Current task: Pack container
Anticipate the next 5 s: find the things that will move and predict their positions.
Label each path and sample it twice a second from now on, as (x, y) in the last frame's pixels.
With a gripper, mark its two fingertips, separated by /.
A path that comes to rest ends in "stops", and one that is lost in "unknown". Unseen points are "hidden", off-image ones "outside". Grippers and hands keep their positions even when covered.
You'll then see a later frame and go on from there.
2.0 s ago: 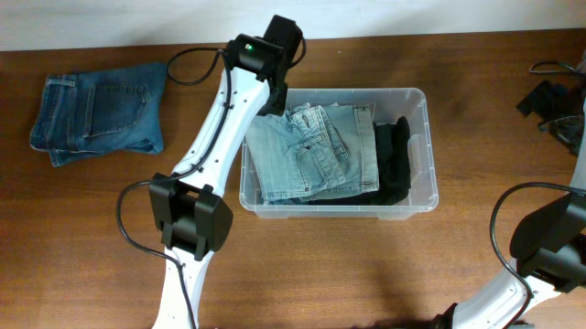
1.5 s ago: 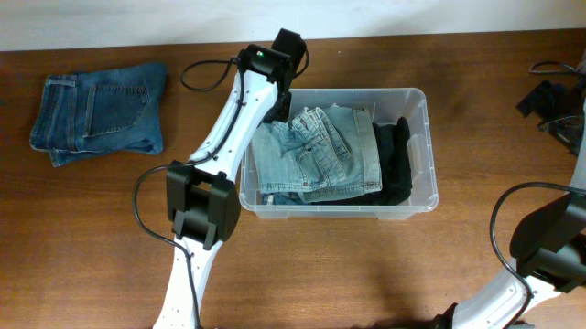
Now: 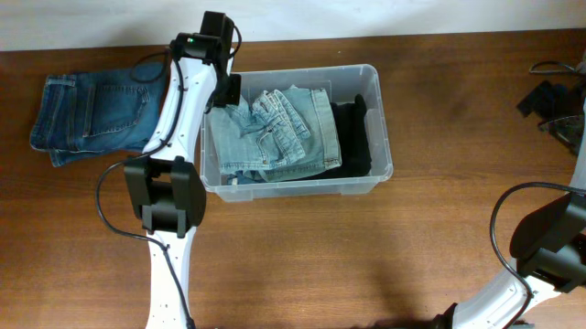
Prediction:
robot's left gripper: (223, 101)/(223, 101) (237, 107)/(237, 107) (249, 116)/(249, 116) (244, 158)/(244, 158) (245, 166)/(245, 166) (239, 122)/(239, 122) (220, 121)/(220, 121) (219, 125)/(219, 125) (219, 125)/(219, 125) (221, 128)/(221, 128) (224, 124)/(224, 124)

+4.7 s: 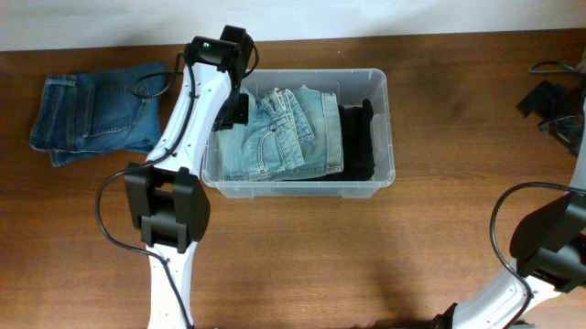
robot's left gripper: (222, 127)/(222, 127) (224, 121)/(224, 121) (233, 125)/(233, 125) (236, 129)/(236, 129) (236, 113)/(236, 113) (261, 148)/(261, 148) (265, 149)/(265, 149) (223, 85)/(236, 87) (116, 78)/(158, 76) (132, 82)/(170, 86) (137, 94)/(172, 101)

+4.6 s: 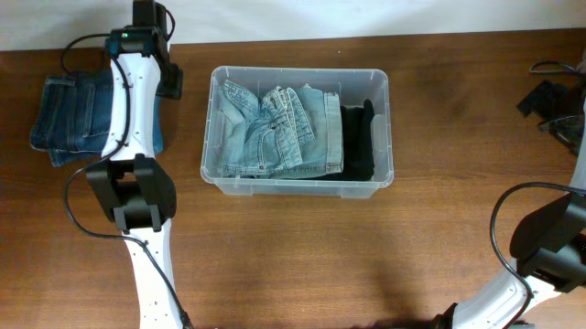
dark blue folded jeans: (99, 112) (99, 112) (99, 112) (99, 112) (98, 113) (111, 100) (128, 76) (143, 68) (232, 68) (214, 71) (232, 83)
robot's left gripper: (133, 85)/(170, 91) (138, 98)/(173, 104) (130, 108)/(164, 113) (130, 114)/(162, 118) (144, 117)/(146, 117) (144, 97)/(148, 97) (120, 66)/(126, 65) (128, 63)/(135, 62) (204, 66)/(211, 66) (202, 66)/(209, 66) (232, 77)/(239, 76)

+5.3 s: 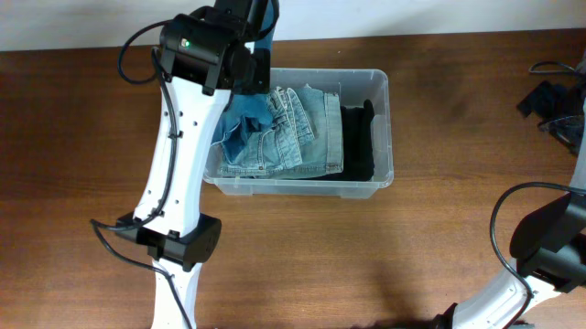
dark blue folded jeans: (241, 90) (257, 95) (276, 103) (289, 110) (292, 114) (295, 119) (297, 121) (298, 122) (301, 125) stops
black garment: (350, 143) (350, 143) (350, 143) (349, 144) (347, 148) (345, 152) (344, 153) stops
robot's left gripper: (242, 79)/(249, 79) (267, 81)/(273, 81) (309, 88)/(319, 88) (323, 99)/(335, 99) (330, 111)/(336, 111) (322, 128)/(328, 128) (315, 112)/(361, 115) (323, 75)/(351, 80) (338, 108)/(339, 108) (340, 112)/(340, 112) (339, 126)/(339, 126)

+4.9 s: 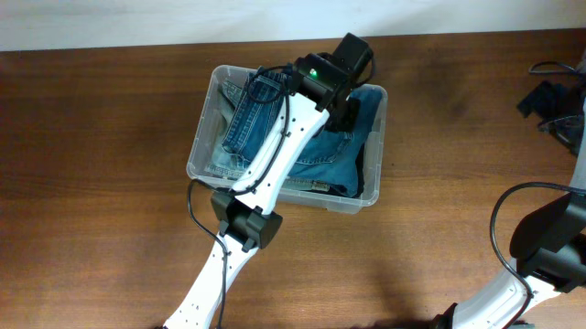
robot's left gripper: (338, 123)/(338, 123) (346, 150)/(346, 150) (362, 116)/(362, 116) (357, 128)/(357, 128) (349, 135)/(349, 135) (347, 130)/(347, 130) (360, 147)/(360, 147) (350, 158)/(350, 158) (323, 117)/(323, 117) (270, 108)/(270, 108) (270, 114)/(270, 114)

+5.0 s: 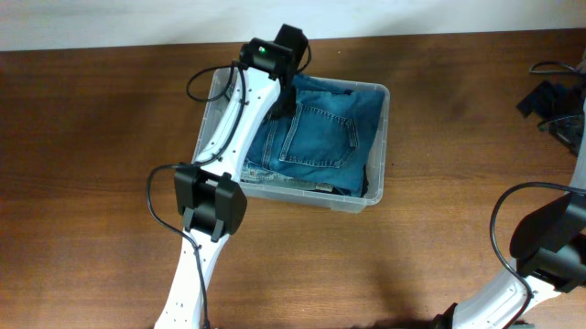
robot's left gripper: (270, 114)/(270, 114) (279, 83)/(279, 83) (282, 100)/(282, 100) (281, 88)/(281, 88) (290, 69)/(290, 69) (296, 81)/(296, 81) (296, 92)/(296, 92) (295, 94)/(295, 94) (284, 102)/(284, 102) (291, 112)/(291, 112) (269, 149)/(269, 149)

